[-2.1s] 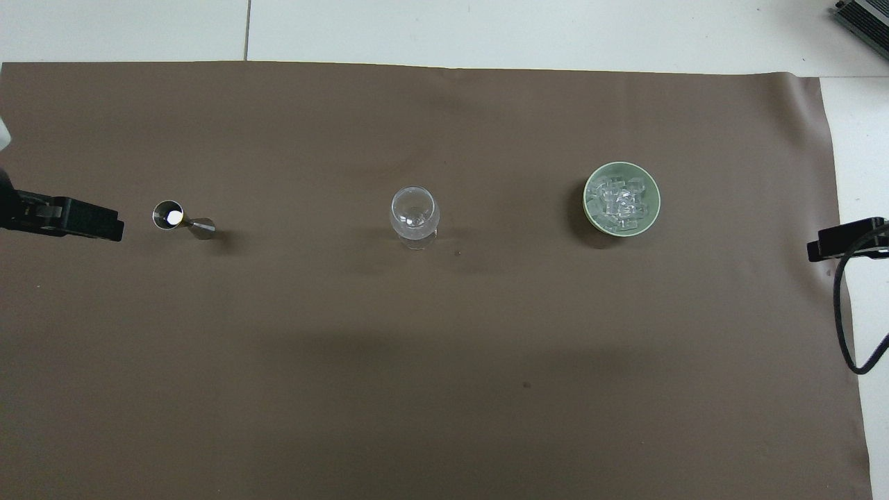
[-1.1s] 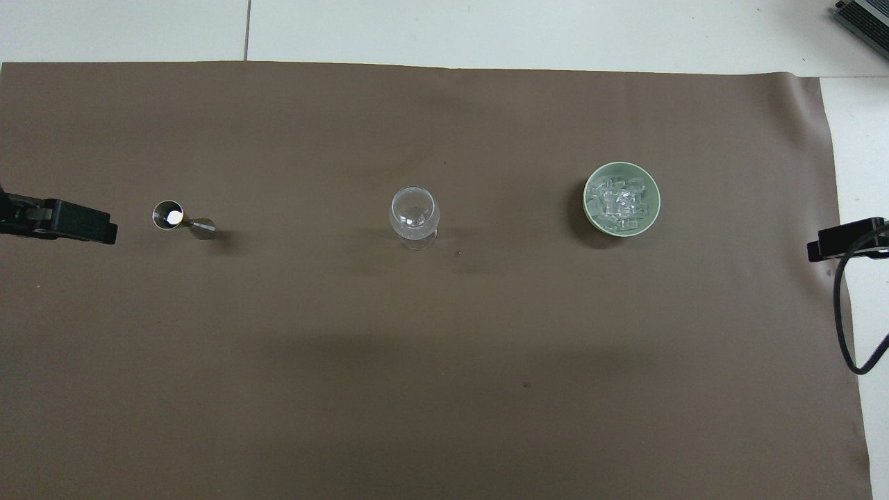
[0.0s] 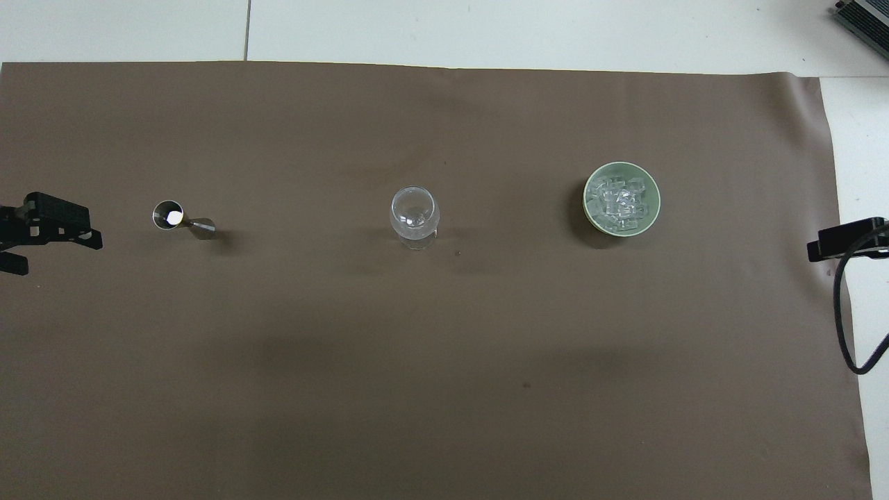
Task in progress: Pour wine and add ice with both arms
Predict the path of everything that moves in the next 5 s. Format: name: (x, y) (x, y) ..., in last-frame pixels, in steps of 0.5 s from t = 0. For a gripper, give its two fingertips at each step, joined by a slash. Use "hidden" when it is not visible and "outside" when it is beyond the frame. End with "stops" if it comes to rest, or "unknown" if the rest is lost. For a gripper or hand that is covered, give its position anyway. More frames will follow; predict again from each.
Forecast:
robot's left gripper: (95, 241)/(26, 265) (71, 228)/(17, 273) (71, 221)/(38, 279) (76, 205)/(64, 265) (84, 198)/(87, 253) (113, 207)/(123, 254) (141, 215)/(154, 261) (165, 212)/(180, 257) (178, 207)/(195, 251) (183, 202)/(200, 246) (184, 201)/(202, 245)

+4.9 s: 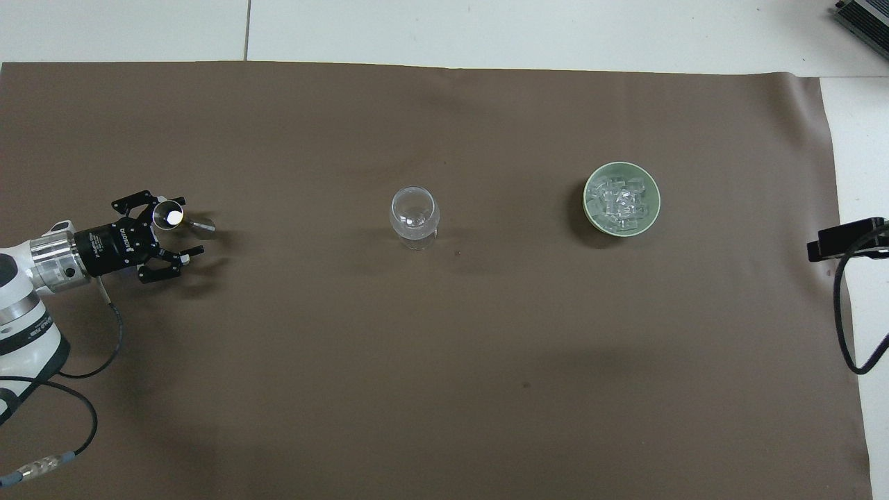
steel jigger: (183, 221) (183, 221) (183, 221) (183, 221) (183, 221) (183, 221) (183, 219) (177, 210) (190, 188) (227, 174) (270, 172)
robot's left gripper: (184, 201)/(202, 245) (190, 204)/(204, 239) (193, 206)/(205, 236) (196, 209)/(205, 231) (198, 212)/(204, 228) (199, 214)/(203, 224) (198, 213)/(202, 223) (192, 205)/(197, 215) (204, 182)/(209, 193) (243, 164)/(248, 176) (283, 162)/(288, 175)

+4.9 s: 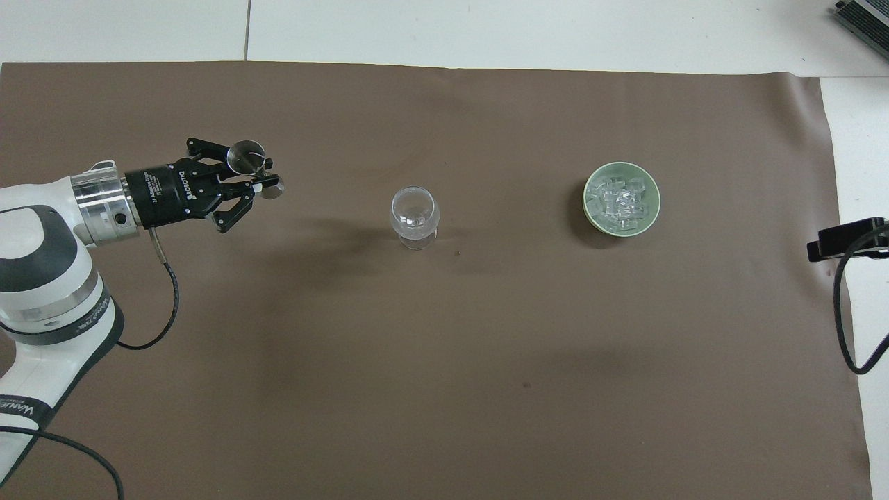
steel jigger: (256, 169) (306, 179) (334, 184) (351, 190) (361, 190) (365, 187) (370, 186) (368, 183) stops
robot's left gripper: (268, 162)/(273, 175) (315, 172)/(320, 184) (344, 178)/(350, 191) (356, 181)/(362, 193) (365, 180)/(371, 193) (367, 176)/(373, 189) (373, 174)/(379, 187) (368, 167)/(373, 180) stops

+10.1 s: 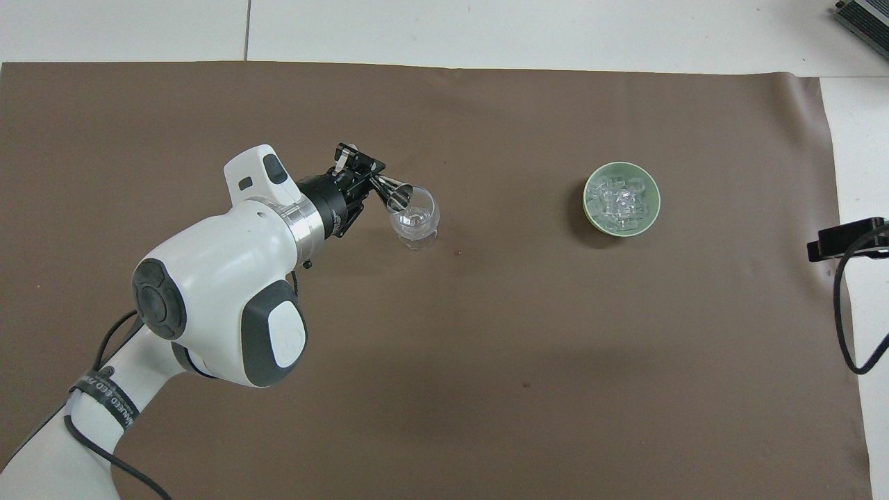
steel jigger: (379, 179) (379, 179) (378, 176) (376, 175) (374, 171) (374, 169) (373, 166) (371, 159) stops
robot's left gripper: (378, 161)/(376, 174) (378, 161)/(375, 173) (376, 158)/(373, 170) (375, 156)/(372, 168) (373, 152)/(370, 164) (375, 151)/(371, 162) (376, 149)/(371, 160) (374, 140)/(369, 152) stops

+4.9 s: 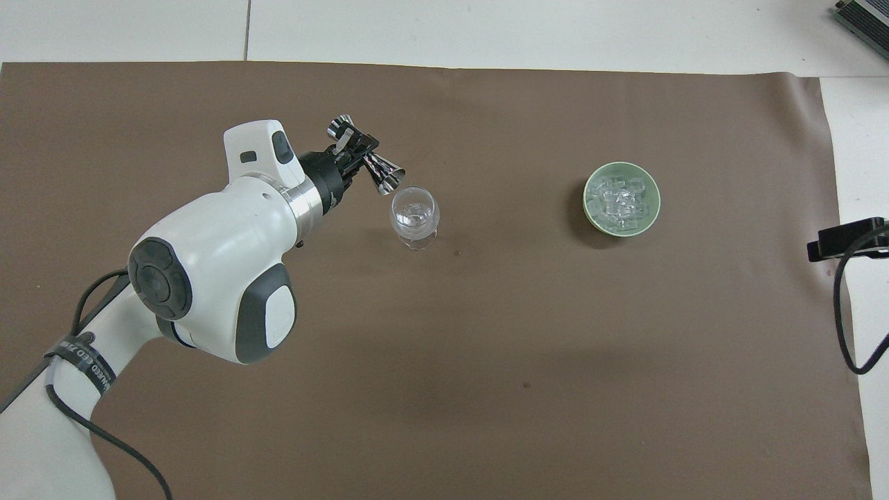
steel jigger: (367, 156) (367, 156) (367, 156) (367, 156) (368, 158) (352, 149) (324, 144) (277, 156) (226, 171) (214, 175) (198, 177)
robot's left gripper: (372, 138)/(366, 150) (372, 138)/(366, 150) (372, 139)/(366, 150) (372, 139)/(366, 150) (373, 144)/(368, 155) (344, 127)/(338, 139) (317, 126)/(313, 140) (288, 147)/(286, 162) (238, 168)/(238, 181) (221, 173)/(223, 186) (191, 174)/(195, 186)
robot's right gripper: outside/(815, 252) outside/(815, 252) outside/(815, 252) outside/(816, 252) outside/(827, 252) outside/(831, 251) (827, 254)/(754, 238) (719, 246)/(659, 230) (678, 227)/(627, 211) (669, 213)/(620, 198) (645, 206)/(606, 192)

